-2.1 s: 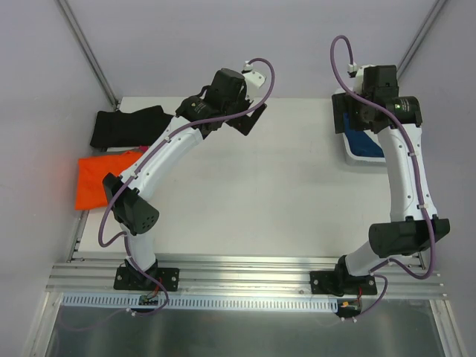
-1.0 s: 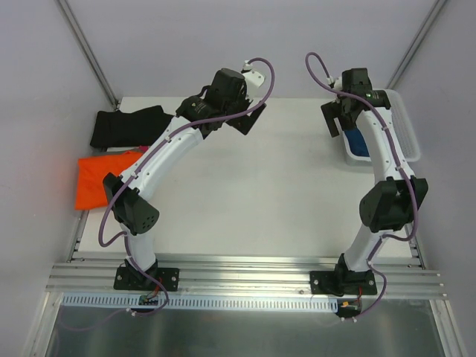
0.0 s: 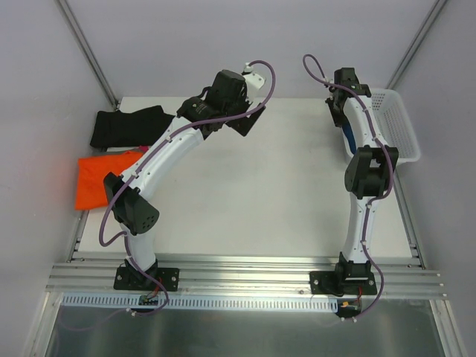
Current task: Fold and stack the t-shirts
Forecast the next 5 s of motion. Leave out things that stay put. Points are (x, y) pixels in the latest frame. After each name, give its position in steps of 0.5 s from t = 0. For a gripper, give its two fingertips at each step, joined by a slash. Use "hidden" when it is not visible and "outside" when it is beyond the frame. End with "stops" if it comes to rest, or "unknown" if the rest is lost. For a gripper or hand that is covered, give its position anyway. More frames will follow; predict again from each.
navy blue t-shirt: (363, 136) (361, 133) (310, 153) (239, 191) stops
robot's left gripper: (225, 105)/(248, 124) (223, 105)/(247, 123) (183, 101)/(210, 111) (180, 94)/(207, 102) (172, 95)/(199, 103) (153, 91)/(181, 97) (151, 88)/(180, 94) (132, 83)/(162, 88) (133, 89)/(162, 95) stops
robot's right gripper: (341, 126)/(346, 124) (345, 121)/(345, 121) (322, 72)/(322, 72) (304, 126)/(326, 123) (247, 155)/(264, 148) (245, 190)/(255, 177) (245, 198)/(250, 184) (240, 210)/(243, 198) (232, 216)/(235, 205) (231, 213)/(234, 201) (233, 210)/(235, 202)

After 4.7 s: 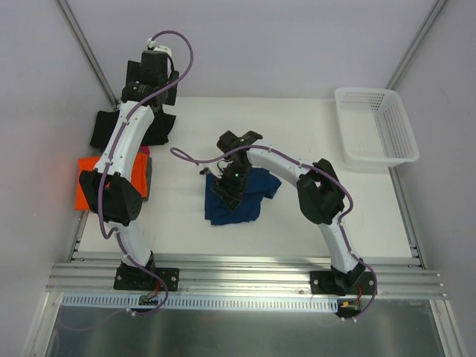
navy blue t-shirt: (238, 194) (239, 194) (241, 166) (244, 132) (256, 141) (260, 152) (235, 142) (243, 145) (285, 155) stops
robot's left gripper: (133, 90)/(162, 96) (133, 91)/(162, 97) (119, 91)/(149, 94) (112, 84)/(143, 84) (114, 87)/(144, 87) (115, 86)/(145, 86) (111, 85)/(141, 84) (112, 85)/(142, 84) (113, 86)/(142, 84) (118, 95)/(147, 95) (117, 96)/(146, 95)
robot's right gripper: (231, 211)/(234, 199) (235, 205)/(235, 204) (249, 147)/(249, 147) (251, 70)/(251, 70) (308, 112)/(308, 112) (307, 134)/(307, 134) (214, 86)/(214, 86) (319, 76)/(319, 76) (300, 143)/(310, 125) (268, 131)/(276, 116) (232, 135)/(239, 118)

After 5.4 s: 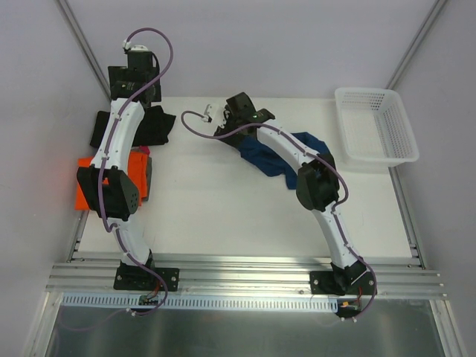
navy blue t-shirt: (285, 155) (285, 155) (285, 155) (285, 155) (285, 155) (283, 154) (282, 150) (287, 143) (293, 133) (293, 127) (295, 123)
robot's left gripper: (117, 95)/(146, 95) (118, 96)/(147, 97) (119, 96)/(148, 97) (119, 96)/(148, 97) (119, 96)/(148, 97) (120, 96)/(149, 96) (149, 104)/(176, 107) (199, 131)/(220, 134) (208, 125)/(227, 129) (216, 132)/(234, 134) (236, 155)/(249, 153)
robot's right gripper: (231, 143)/(237, 126) (232, 147)/(237, 132) (234, 141)/(235, 139) (235, 148)/(239, 140) (237, 147)/(237, 147) (240, 131)/(240, 131) (262, 101)/(262, 101) (293, 68)/(293, 68) (309, 27)/(309, 27) (313, 24)/(313, 24) (314, 16)/(314, 16)

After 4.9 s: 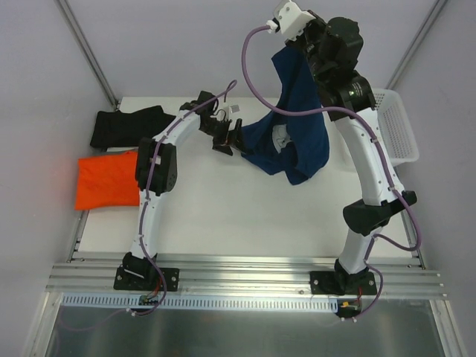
navy blue t-shirt: (295, 123) (295, 122) (294, 122) (293, 121) (293, 120) (292, 119) (282, 115) (275, 115) (305, 147) (298, 153) (267, 167)
robot's left gripper: (233, 154)/(247, 151) (238, 146)/(252, 146) (225, 116)/(242, 119) (233, 113)/(249, 118) (240, 122)/(254, 132) (248, 118)/(263, 132) (201, 101)/(218, 114) (172, 38)/(200, 52) (208, 97)/(228, 109) (138, 78)/(165, 79) (122, 73)/(150, 72)
robot's right gripper: (314, 17)/(314, 17) (314, 19)/(314, 19) (315, 17)/(315, 17) (311, 20)/(311, 20) (316, 21)/(316, 21) (315, 19)/(315, 19) (332, 15)/(332, 15) (359, 16)/(359, 16) (337, 73)/(337, 73) (238, 67)/(238, 67) (326, 5)/(326, 5)

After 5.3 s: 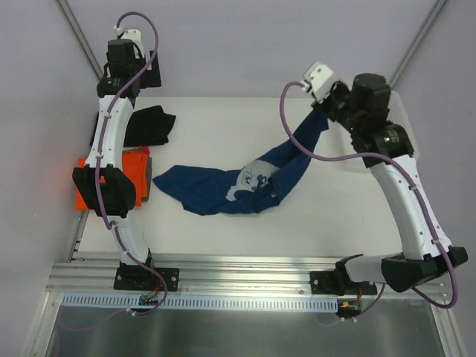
navy blue t-shirt: (246, 177) (243, 190) (229, 170) (215, 149) (239, 205) (242, 209) (244, 200) (246, 192) stops
robot's left gripper: (130, 78)/(156, 77) (186, 125)/(205, 124) (158, 94)/(183, 93) (136, 82)/(164, 81) (146, 88)/(173, 87) (176, 139)/(191, 137) (188, 170)/(201, 164) (196, 191)/(207, 184) (196, 199)/(207, 192) (202, 189)/(209, 184) (192, 191)/(202, 185)
robot's right gripper: (323, 93)/(323, 93) (293, 143)/(293, 143) (252, 61)/(252, 61) (272, 53)/(272, 53) (283, 156)/(283, 156) (285, 143)/(285, 143) (308, 110)/(308, 110) (307, 100)/(307, 100) (308, 97)/(308, 97) (310, 97)/(310, 97) (314, 97)/(314, 97)

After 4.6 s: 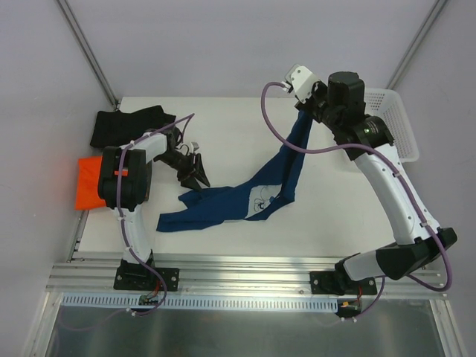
navy blue t-shirt: (248, 190) (248, 190) (251, 187) (254, 186) (254, 186) (255, 185) (237, 162) (238, 141) (247, 141) (268, 168) (269, 170)
robot's left gripper: (203, 190)/(210, 185) (193, 192)/(202, 186) (195, 198)/(204, 193) (201, 193)/(207, 190) (199, 199)/(206, 194) (205, 203)/(205, 202) (189, 142)/(190, 142) (171, 120)/(172, 120) (177, 132)/(178, 133) (177, 151)/(193, 153) (202, 187)/(214, 186)
robot's right gripper: (312, 97)/(312, 97) (314, 97)/(314, 97) (320, 96)/(320, 96) (317, 98)/(317, 98) (317, 98)/(317, 98) (322, 98)/(322, 98) (326, 92)/(326, 92) (362, 78)/(362, 78) (365, 95)/(365, 95) (357, 107)/(357, 107) (355, 103)/(355, 103)

